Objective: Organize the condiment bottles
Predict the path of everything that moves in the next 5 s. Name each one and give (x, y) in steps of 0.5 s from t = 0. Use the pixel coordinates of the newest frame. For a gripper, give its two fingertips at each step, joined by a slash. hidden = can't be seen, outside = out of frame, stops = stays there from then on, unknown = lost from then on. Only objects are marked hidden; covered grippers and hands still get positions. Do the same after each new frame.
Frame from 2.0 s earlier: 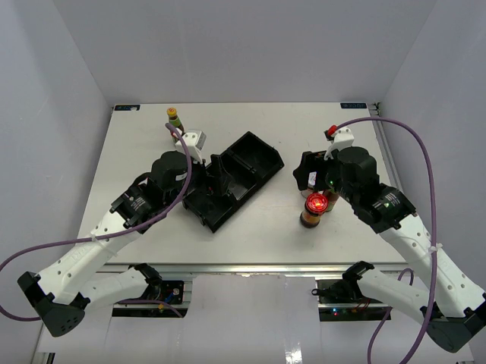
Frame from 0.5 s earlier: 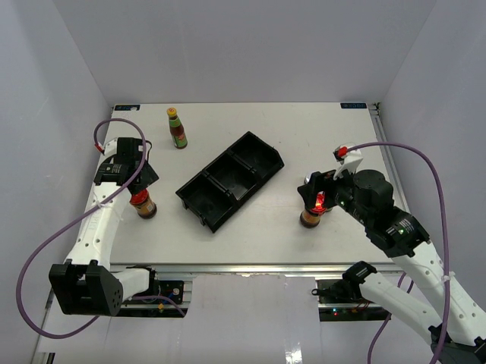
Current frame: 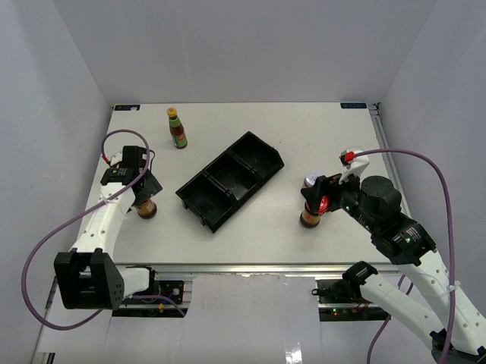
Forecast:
red-lidded sauce jar: (143, 203) (143, 203) (141, 203) (145, 203) (148, 188) (163, 169) (189, 176) (198, 183) stops
robot's left gripper: (131, 208)/(152, 194) (130, 206)/(149, 195) (130, 203)/(149, 193) (132, 203)/(151, 195) (136, 191)/(156, 183) (146, 163)/(167, 156) (179, 170)/(199, 168) (190, 185)/(210, 184) (190, 185)/(210, 185) (186, 183)/(210, 182) (182, 173)/(208, 171)
robot's right gripper: (300, 189)/(323, 181) (301, 190)/(324, 182) (301, 190)/(324, 181) (300, 190)/(323, 181) (300, 190)/(322, 182) (298, 190)/(321, 182) (297, 190)/(320, 182) (298, 190)/(321, 182) (299, 190)/(321, 182) (294, 195)/(317, 187) (301, 201)/(327, 198)

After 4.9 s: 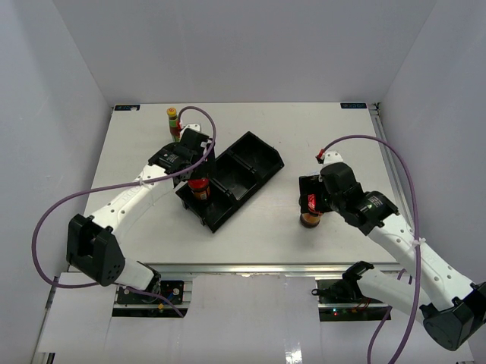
red-lidded sauce jar: (314, 210) (314, 210) (314, 210) (311, 210) (293, 205) (257, 198) (225, 191) (218, 194) (216, 196) stops
robot's left gripper: (184, 174)/(210, 172) (174, 168)/(201, 164) (166, 171)/(193, 166) (160, 170)/(188, 164) (165, 163)/(192, 158) (151, 162)/(176, 154) (150, 169)/(174, 160) (145, 169)/(170, 159) stops
robot's right gripper: (299, 201)/(325, 198) (302, 202)/(329, 200) (300, 206)/(325, 203) (302, 206)/(322, 205) (284, 203)/(303, 198) (251, 199)/(269, 190) (215, 191)/(232, 180) (204, 188)/(220, 177) (206, 199)/(221, 188) (205, 200)/(221, 190) (213, 187)/(235, 173)

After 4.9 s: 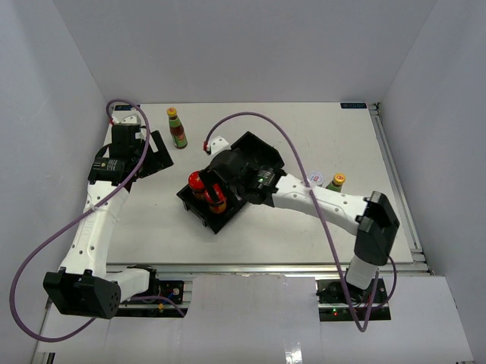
yellow-capped sauce bottle: (331, 194) (331, 194) (331, 194) (331, 194) (332, 195) (339, 177) (321, 150) (281, 147) (265, 145) (260, 145) (261, 150)
robot's left gripper: (145, 170)/(169, 160) (148, 168)/(173, 160) (152, 168)/(177, 161) (153, 171)/(177, 164) (153, 171)/(177, 164) (155, 169)/(178, 161) (157, 151)/(181, 142) (151, 137)/(174, 128) (153, 117)/(176, 110) stops
robot's right gripper: (211, 189)/(233, 175) (300, 154)/(329, 155) (330, 176)/(357, 182) (326, 177)/(347, 181) (331, 178)/(341, 179) (339, 164)/(350, 165) (314, 128)/(324, 127) (271, 129)/(280, 127) (258, 127)/(265, 125) (256, 134)/(263, 131) (257, 138)/(264, 135)

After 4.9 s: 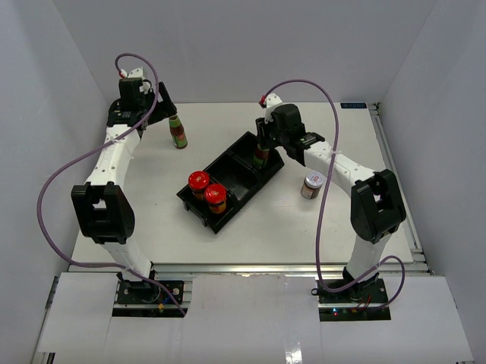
yellow-capped sauce bottle: (177, 129) (177, 129) (177, 129) (177, 129) (178, 129) (183, 130) (190, 134) (196, 133) (207, 124) (221, 115) (241, 115)
robot's left gripper: (154, 116)/(175, 108) (158, 119)/(179, 112) (159, 118)/(179, 112) (163, 118)/(179, 115) (168, 113)/(177, 112) (175, 114)/(184, 113) (184, 117)/(193, 117) (190, 115)/(200, 115) (198, 104)/(208, 104) (213, 96)/(223, 97) (233, 96)/(243, 97)
robot's right gripper: (257, 138)/(264, 135) (256, 136)/(265, 132) (252, 132)/(269, 124) (261, 123)/(282, 115) (267, 124)/(288, 115) (269, 122)/(291, 115) (274, 118)/(297, 111) (278, 122)/(301, 116) (282, 122)/(306, 117) (286, 121)/(310, 116) (287, 122)/(312, 117)

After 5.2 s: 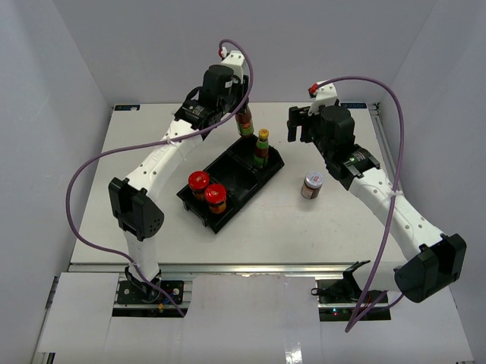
yellow-capped sauce bottle: (244, 117) (245, 133) (245, 143) (246, 145) (246, 146) (246, 146) (246, 146) (246, 146) (246, 146) (246, 146) hidden
small white-lidded jar: (312, 185) (312, 185) (312, 185) (312, 185) (312, 185) (312, 185) (312, 185) (312, 185) (311, 184) (264, 167) (238, 165)
robot's left gripper: (237, 97)/(247, 99) (240, 114)/(250, 116) (242, 128)/(251, 130) (243, 128)/(255, 131) (238, 124)/(260, 129) (214, 112)/(241, 115) (195, 138)/(221, 139) (195, 140)/(222, 140) (193, 142)/(220, 141) (187, 132)/(216, 131) (172, 120)/(202, 117)
robot's right gripper: (288, 121)/(312, 117) (290, 122)/(314, 118) (290, 126)/(314, 121) (291, 127)/(315, 123) (294, 129)/(318, 126) (299, 151)/(323, 150) (299, 175)/(322, 175) (302, 184)/(324, 184) (303, 181)/(320, 182) (267, 170)/(284, 165) (234, 161)/(250, 154)

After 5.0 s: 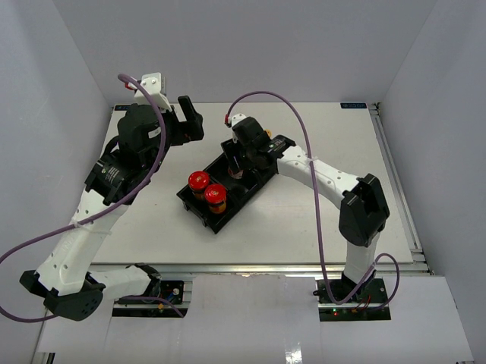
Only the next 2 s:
small white-lidded jar: (236, 165) (233, 173) stops
robot's left gripper: (170, 119)/(201, 116) (169, 124)/(199, 121) (170, 123)/(200, 121) (175, 121)/(205, 119) (183, 136)/(212, 136)
robot's right gripper: (231, 166)/(246, 159) (226, 173)/(240, 166) (225, 176)/(239, 169) (222, 169)/(243, 158) (249, 161)/(273, 154)

